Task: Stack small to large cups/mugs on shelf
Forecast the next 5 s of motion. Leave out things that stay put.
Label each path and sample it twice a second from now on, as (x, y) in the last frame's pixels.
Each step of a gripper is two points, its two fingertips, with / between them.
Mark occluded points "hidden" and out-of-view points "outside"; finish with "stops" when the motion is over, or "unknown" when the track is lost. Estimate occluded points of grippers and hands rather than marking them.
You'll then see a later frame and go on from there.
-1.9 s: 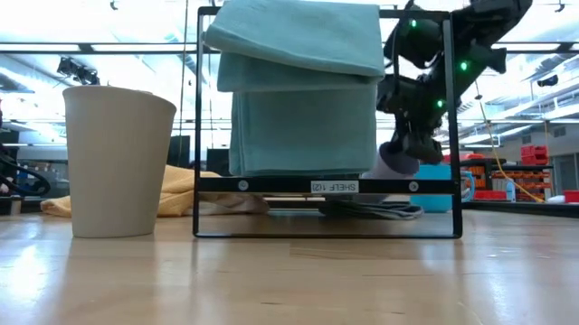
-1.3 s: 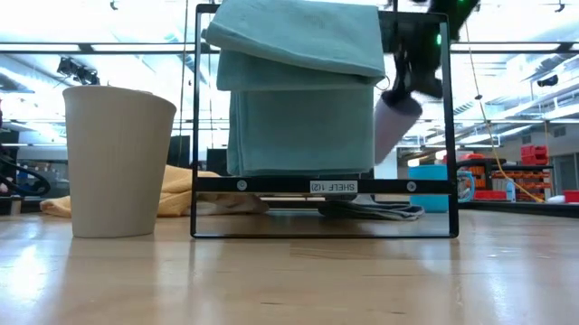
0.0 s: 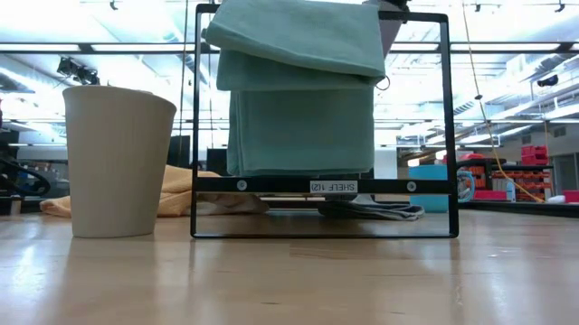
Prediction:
lavender cup: (373, 38) (375, 35) (412, 48) (486, 91) (503, 120) (508, 130) (515, 139) (513, 157) (512, 163) (508, 163) (508, 163)
robot's right gripper: (378, 41)/(378, 41) (378, 37)/(378, 37) (417, 55)/(417, 55) (501, 83)/(501, 83) (504, 106)/(504, 106) (500, 119)/(500, 119) (508, 116)/(508, 116) (511, 133)/(511, 133) (509, 139)/(509, 139) (499, 120)/(501, 125) (483, 85)/(485, 89)

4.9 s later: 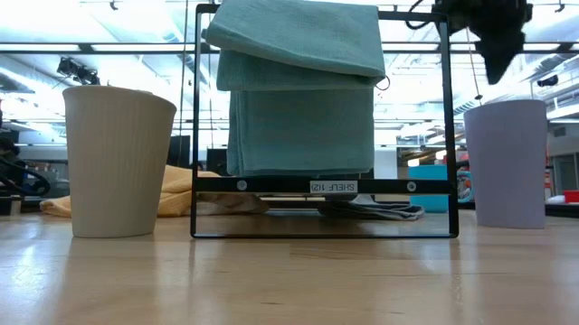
blue mug: (436, 188) (436, 188) (436, 188) (436, 188) (436, 188) (433, 188) (430, 188) (429, 173) (410, 114) (383, 67) (382, 87)
robot's right gripper: (491, 80)/(493, 85) (471, 131)/(475, 132) (464, 152)/(468, 154) (459, 164)/(464, 165) (455, 168)/(459, 170) (453, 180)/(457, 181) (451, 182)/(453, 183) (450, 175)/(452, 175) (446, 115)/(447, 117) (422, 63)/(422, 66) (418, 85)/(416, 89)

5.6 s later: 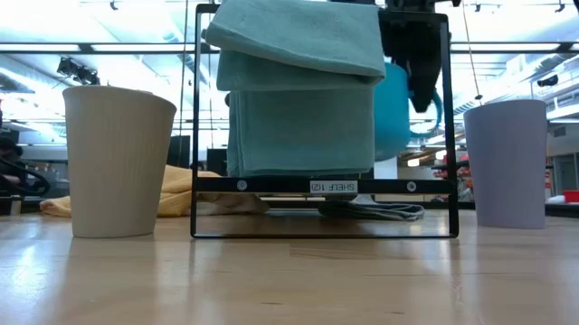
blue mug: (381, 112) (380, 115) (378, 117) (380, 121) (388, 129) (383, 131) (378, 131) stops
robot's left gripper: outside outside outside outside outside outside outside outside outside outside (136, 45)/(134, 39)
robot's right gripper: (426, 105)/(425, 109) (435, 113)/(433, 117) (433, 110)/(431, 114) (427, 118)/(425, 122) (434, 133)/(431, 136) (431, 129)/(428, 132) (428, 119)/(422, 127) (435, 116)/(428, 127) (434, 113)/(426, 126) (420, 67)/(413, 80) (430, 30)/(426, 41)

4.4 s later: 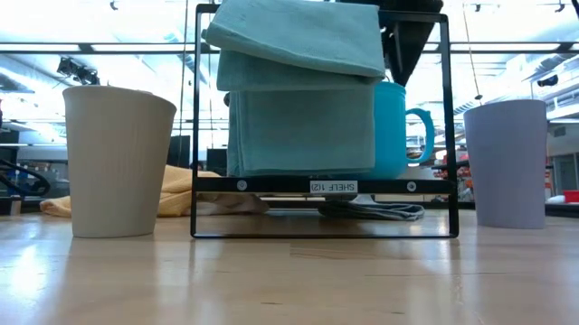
beige ribbed cup: (118, 161) (118, 161) (118, 161) (118, 161) (118, 161) (118, 161) (115, 160) (110, 160) (106, 160) (100, 161) (102, 75)
robot's left gripper: outside (158, 22)/(156, 16) (154, 66)/(162, 47) (126, 90)/(131, 70) (130, 120)/(132, 107) (134, 124)/(135, 113) (134, 124)/(135, 113) (119, 123)/(118, 113) (124, 118)/(124, 118) (119, 123)/(119, 123) (112, 71)/(112, 71)
robot's right gripper: (411, 74)/(405, 88) (431, 35)/(426, 47) (428, 24)/(427, 35) (424, 25)/(422, 35) stops

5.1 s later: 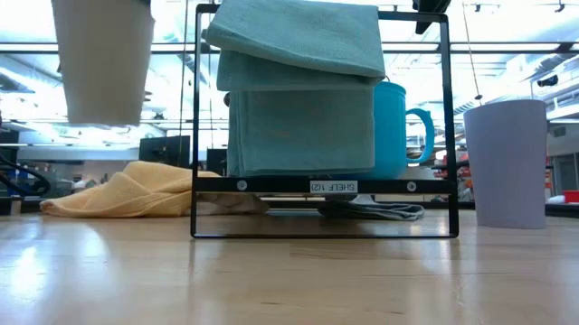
beige ribbed cup: (102, 54) (202, 45) (303, 37) (358, 39) (345, 56) hidden hidden hidden hidden hidden hidden
robot's left gripper: (113, 48)/(113, 48) outside (297, 21)/(298, 21) (323, 38)/(323, 38) (331, 54)/(331, 54) (310, 78)/(310, 78) (300, 88)/(300, 88) (303, 101)/(303, 101) (310, 101)/(310, 101) stops
robot's right gripper: (423, 26)/(422, 35) (432, 19)/(431, 29) (440, 3)/(440, 14) (436, 7)/(435, 17) (434, 7)/(434, 17) (434, 7)/(434, 17) (433, 7)/(434, 17) (432, 7)/(433, 17) stops

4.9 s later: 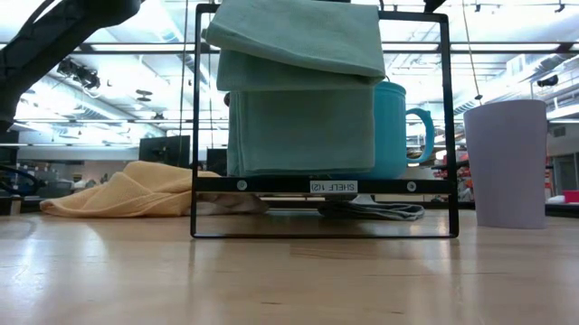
robot's left gripper: (310, 101)/(310, 101) (313, 110)/(313, 109) (312, 110)/(312, 110) (310, 111)/(310, 111) (308, 112)/(308, 112) (308, 112)/(308, 112) (305, 118)/(305, 118) (310, 120)/(310, 120) (308, 120)/(308, 120) (302, 121)/(302, 120) (302, 121)/(302, 120)

